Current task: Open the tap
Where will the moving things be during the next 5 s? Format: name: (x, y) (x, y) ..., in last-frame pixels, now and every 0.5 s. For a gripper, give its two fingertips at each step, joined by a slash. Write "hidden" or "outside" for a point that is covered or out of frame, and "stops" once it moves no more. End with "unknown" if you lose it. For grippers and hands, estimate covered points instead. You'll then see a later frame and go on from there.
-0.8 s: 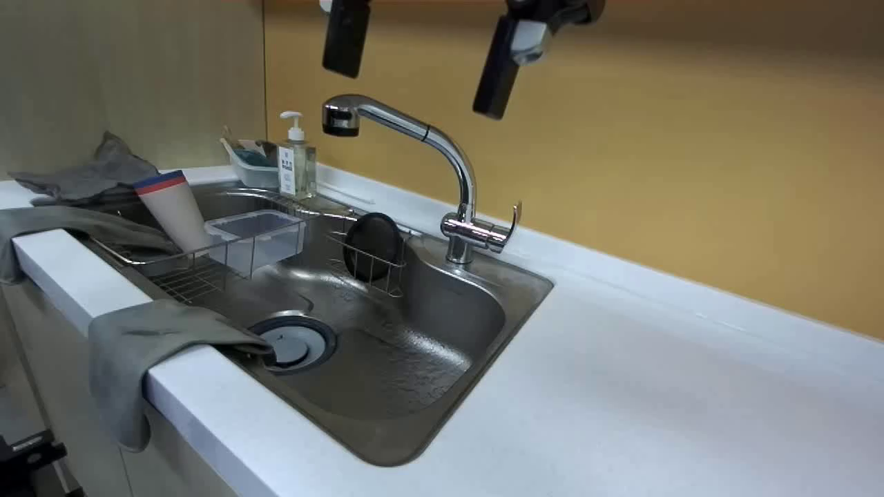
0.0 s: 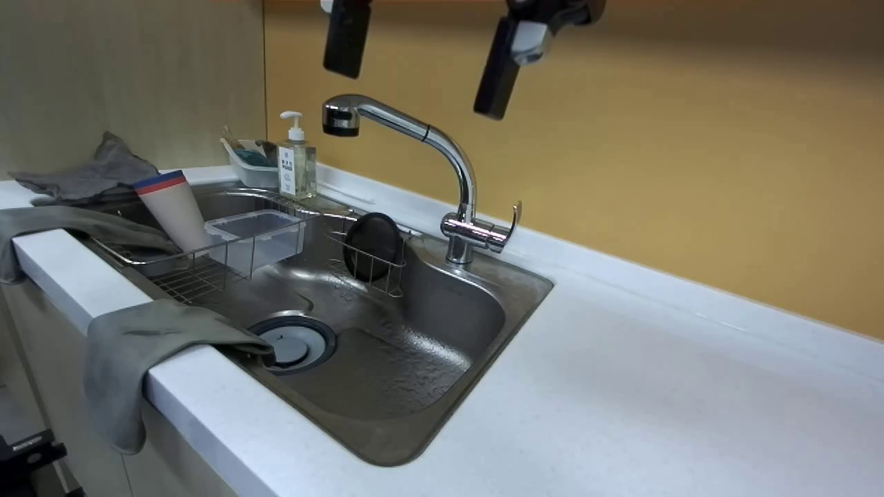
black two-finger gripper: (341, 72)/(489, 115) (410, 94)/(524, 125) (478, 116)/(559, 135) (485, 131)/(550, 149) (491, 149)/(549, 168) (498, 167)/(552, 188) (505, 182)/(555, 203) (511, 198)/(558, 218) (514, 210)/(560, 230) (525, 219)/(574, 240) (547, 227)/(597, 251)

